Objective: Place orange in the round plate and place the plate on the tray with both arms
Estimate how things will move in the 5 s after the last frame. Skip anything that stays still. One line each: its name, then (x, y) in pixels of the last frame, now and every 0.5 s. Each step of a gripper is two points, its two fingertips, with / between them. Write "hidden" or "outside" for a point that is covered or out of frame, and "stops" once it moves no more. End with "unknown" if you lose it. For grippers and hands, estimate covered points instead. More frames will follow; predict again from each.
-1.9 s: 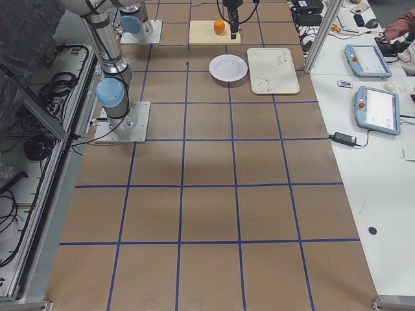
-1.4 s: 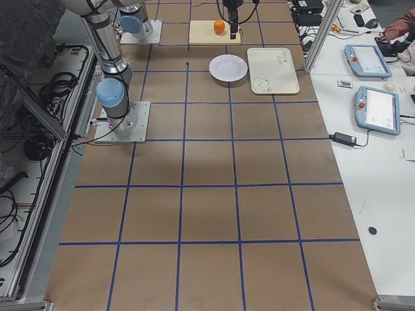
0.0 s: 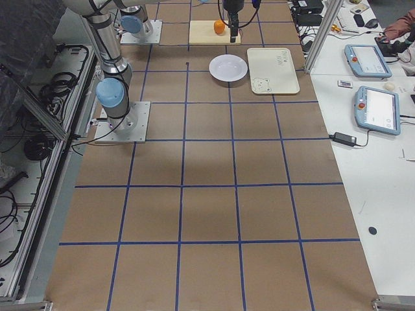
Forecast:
orange: (219, 27) (219, 27) (219, 27) (219, 27) (219, 27) (222, 35) (226, 47) (228, 59) (227, 67) stops
robot's left gripper: outside outside/(224, 4) (221, 13)/(223, 21) (218, 21)/(219, 29) (217, 24)/(218, 31) (223, 26)/(224, 32) (227, 41)/(230, 45) (226, 59)/(229, 63) (223, 62)/(227, 68) (225, 45)/(230, 53) (222, 12)/(225, 20)

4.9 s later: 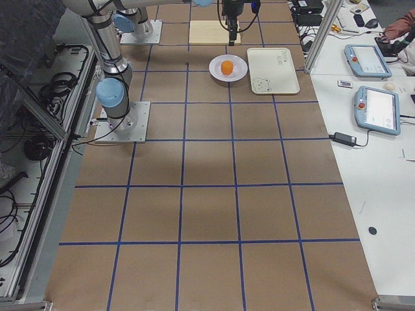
orange: (227, 67) (227, 67) (227, 67) (227, 67) (227, 67) (227, 67) (227, 67) (227, 67) (227, 66) (227, 63) (223, 59)
robot's left gripper: (223, 18)/(227, 26) outside/(222, 4) outside stops
robot's right gripper: (230, 32)/(231, 46) (239, 26)/(240, 42) (238, 39)/(239, 57) (231, 55)/(231, 72) (228, 63)/(228, 79) (224, 66)/(225, 81) (222, 67)/(223, 83) (219, 66)/(220, 81) (216, 64)/(217, 78) (215, 66)/(216, 74) (217, 68)/(217, 69)

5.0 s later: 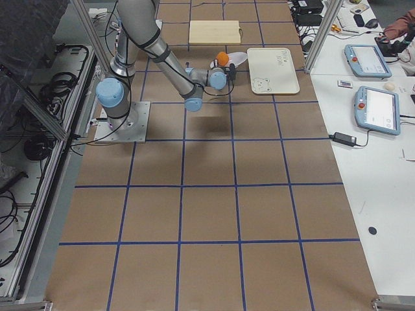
orange: (222, 58) (232, 53) (246, 50) (272, 51) (272, 54) (272, 56) (273, 58) (274, 60) stops
round white plate: (229, 62) (236, 58) (248, 55) (269, 55) (270, 58) (271, 61) (271, 63) stops
robot's right gripper: (217, 68)/(217, 69) (219, 62)/(219, 63) (234, 56)/(233, 57) (256, 57)/(256, 58) (261, 58)/(261, 59) (259, 64)/(259, 65) (258, 64)/(257, 69) (262, 65)/(260, 75) (264, 73)/(261, 86) (247, 63)/(245, 75) (232, 47)/(230, 57)

